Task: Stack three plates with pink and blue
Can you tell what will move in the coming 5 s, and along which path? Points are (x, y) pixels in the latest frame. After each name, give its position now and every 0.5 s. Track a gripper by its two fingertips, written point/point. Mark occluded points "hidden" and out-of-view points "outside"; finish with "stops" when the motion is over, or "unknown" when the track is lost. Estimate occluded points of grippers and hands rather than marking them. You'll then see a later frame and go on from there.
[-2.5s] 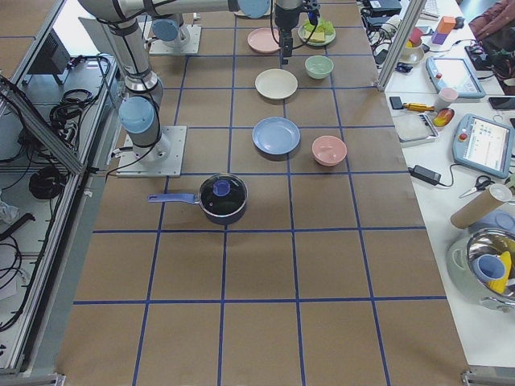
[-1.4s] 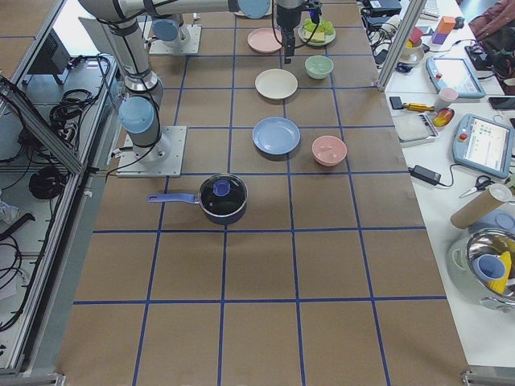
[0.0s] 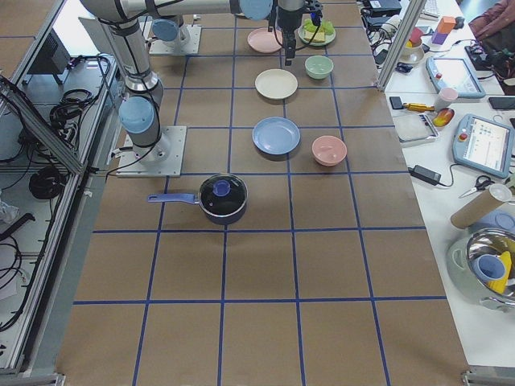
pink plate: (266, 40) (267, 40) (268, 40) (269, 39) (274, 36) (278, 44) (281, 59) (280, 67) (279, 74) (278, 79) (278, 81)
robot's left gripper: (270, 19)/(271, 30) (268, 37)/(269, 48) (268, 47)/(268, 54) (271, 49)/(271, 50) (280, 46)/(280, 47) (287, 52)/(287, 52) (282, 71)/(282, 72) (274, 84)/(274, 85) (270, 90)/(270, 91) (277, 85)/(276, 88) (288, 65)/(285, 78)
robot's right gripper: (286, 49)/(288, 65) (285, 50)/(288, 66) (285, 52)/(287, 68) (289, 56)/(293, 71) (290, 60)/(293, 76) (291, 72)/(294, 89) (284, 103)/(284, 120) (277, 119)/(276, 136) (280, 132)/(279, 148) (281, 139)/(281, 153) (281, 141)/(282, 154)

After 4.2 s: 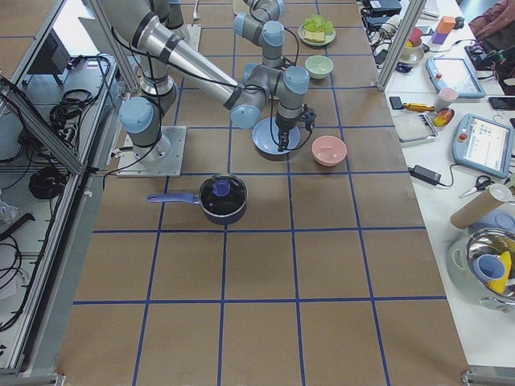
blue plate: (276, 135) (276, 135) (276, 135) (276, 135) (276, 135) (276, 135) (276, 135) (279, 135) (282, 132) (284, 127) (287, 122)
robot's left gripper: (271, 89)/(271, 90) (282, 79)/(279, 86) (291, 56)/(287, 69) (292, 17)/(293, 27) outside outside outside stops
robot's right gripper: (281, 136)/(280, 150) (281, 141)/(281, 154) (282, 142)/(282, 154) (283, 146)/(283, 157) (282, 149)/(282, 158) (281, 150)/(281, 157) (280, 151)/(281, 157) (280, 152)/(281, 155) (281, 153)/(281, 154) (282, 149)/(282, 150) (283, 142)/(283, 143)

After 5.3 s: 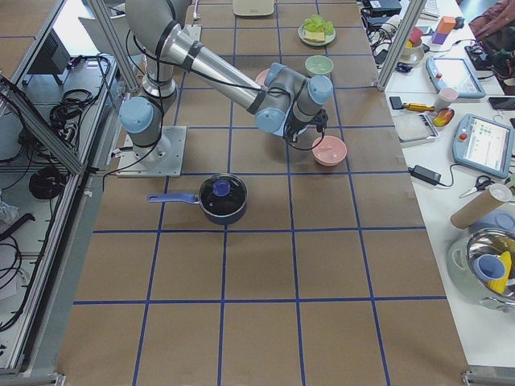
blue plate: (288, 119) (290, 104) (292, 89) (291, 80) (288, 74) (286, 70) (282, 73) (280, 75) stops
robot's right gripper: (285, 137)/(285, 138) (290, 122)/(290, 123) (291, 104)/(291, 105) (289, 91)/(289, 92) (286, 84)/(286, 85) (283, 82)/(283, 83) (280, 85)/(280, 86) (278, 88)/(278, 89) stops

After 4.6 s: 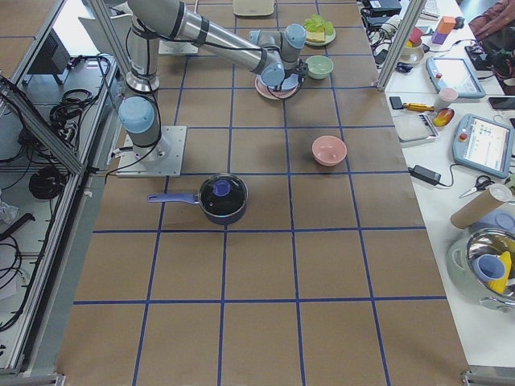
robot's right gripper: (276, 90)/(276, 90) (276, 90)/(276, 90) (276, 90)/(275, 91) (275, 90)/(275, 91) (278, 88)/(278, 92) (284, 80)/(282, 93) (297, 72)/(296, 87) (304, 66)/(304, 80) (294, 60)/(295, 75) (289, 55)/(289, 70) (285, 52)/(285, 68)

